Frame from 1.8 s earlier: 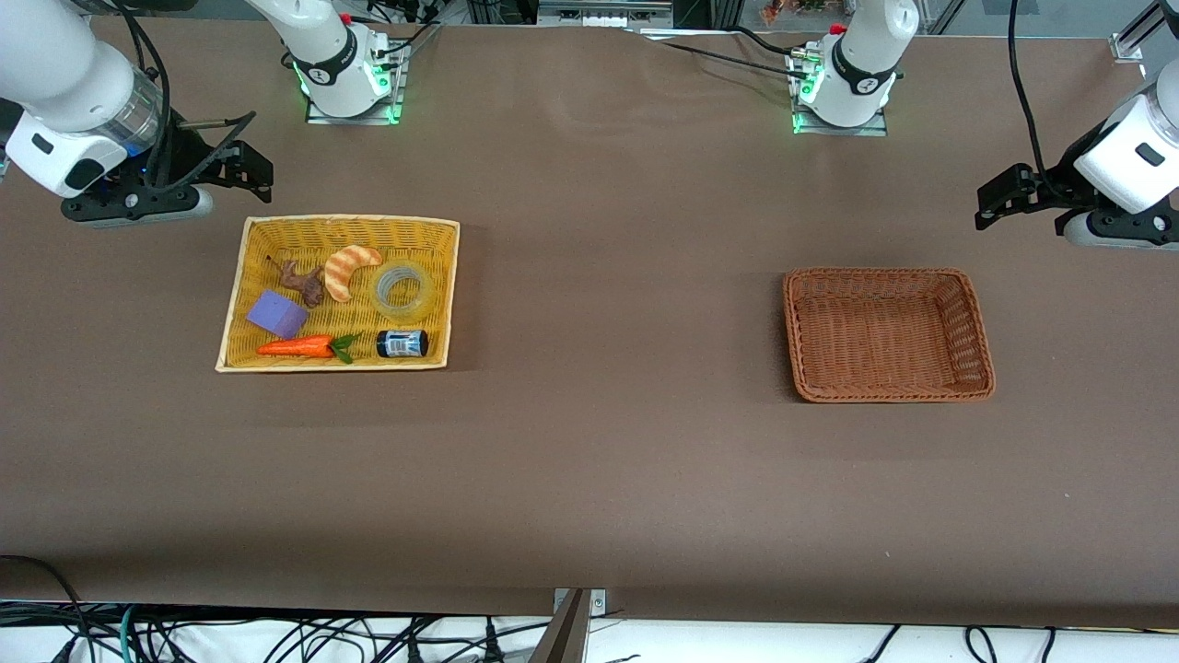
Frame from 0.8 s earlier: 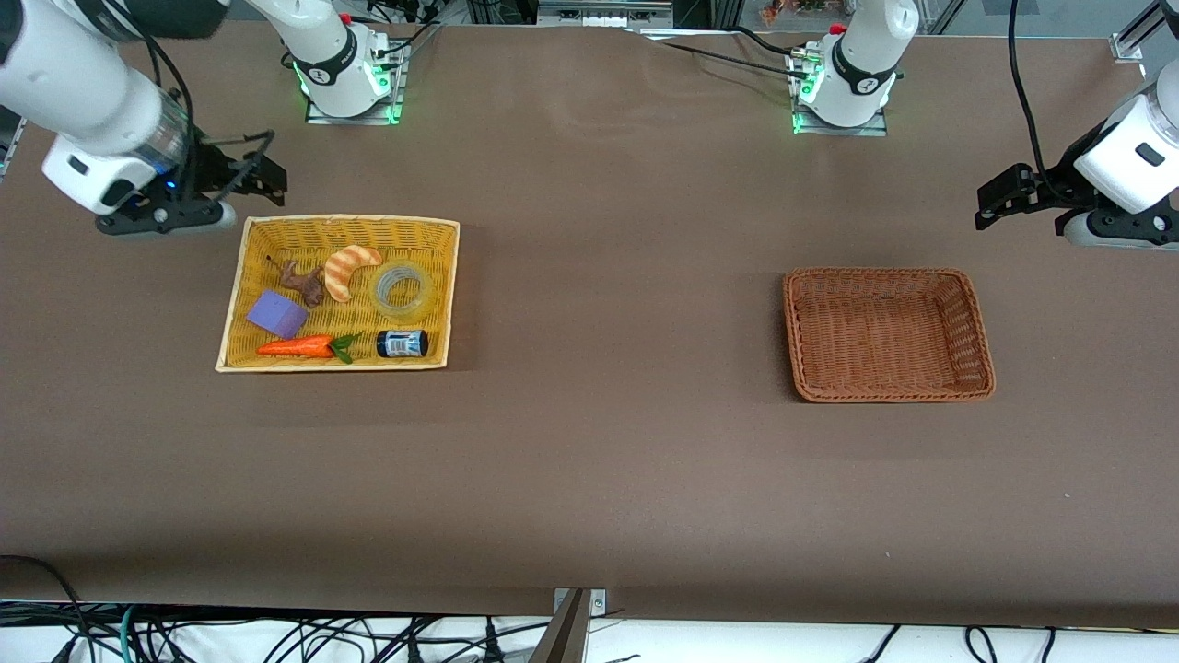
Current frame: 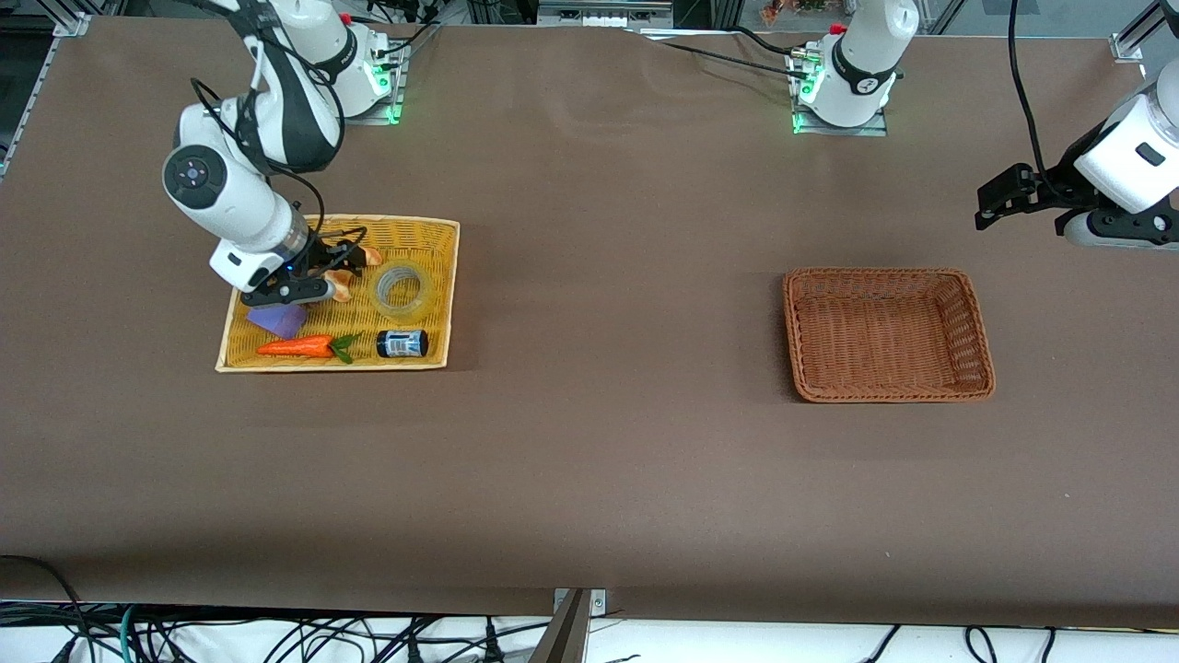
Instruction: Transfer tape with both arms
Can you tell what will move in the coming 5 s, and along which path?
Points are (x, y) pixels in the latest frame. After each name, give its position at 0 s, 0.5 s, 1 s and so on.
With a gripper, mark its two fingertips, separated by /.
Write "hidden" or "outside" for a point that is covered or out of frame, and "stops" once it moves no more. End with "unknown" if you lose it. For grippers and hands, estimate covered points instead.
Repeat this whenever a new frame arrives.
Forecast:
yellow tape roll: (400, 289) (400, 289) (400, 289) (398, 290) (432, 282) (545, 266) (650, 267) (656, 267) stops
robot's left gripper: (980, 222)/(1054, 228) (980, 222)/(1054, 228) (980, 222)/(1054, 228) (980, 222)/(1054, 228) (980, 222)/(1054, 228) (981, 222)/(1055, 228) (979, 221)/(1053, 226) (979, 220)/(1053, 226) (975, 216)/(1048, 222) (908, 196)/(973, 208) (755, 235)/(811, 253)
robot's right gripper: (307, 280)/(357, 272) (340, 292)/(388, 286) (360, 294)/(386, 291) (365, 294)/(376, 292) (378, 285)/(390, 285) (524, 250)/(535, 252) (620, 253)/(630, 256) (637, 252)/(647, 255) (629, 256)/(661, 269) (534, 259)/(585, 279) (332, 240)/(397, 241)

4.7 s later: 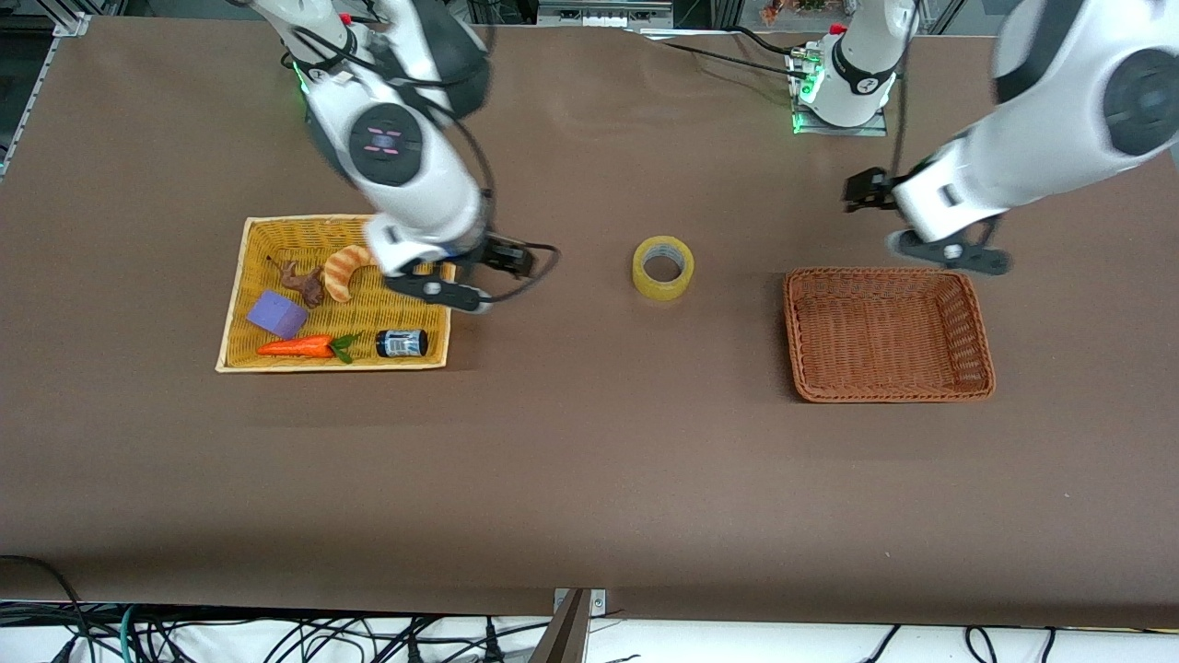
yellow tape roll: (663, 267) (663, 267) (663, 267) (662, 270) (661, 274) hidden (847, 317) (851, 324) stops
robot's left gripper: (853, 205)/(916, 220) (707, 247)/(759, 265) (667, 256)/(713, 274) (669, 275)/(700, 286) (684, 284)/(695, 288) (805, 294)/(818, 296) (890, 334)/(902, 337) (868, 333)/(899, 343) (876, 308)/(934, 322) (981, 273)/(1059, 283) (991, 245)/(1065, 250)
robot's right gripper: (459, 257)/(516, 272) (252, 234)/(320, 227) (164, 233)/(235, 219) (161, 232)/(233, 219) (151, 217)/(223, 205) stops

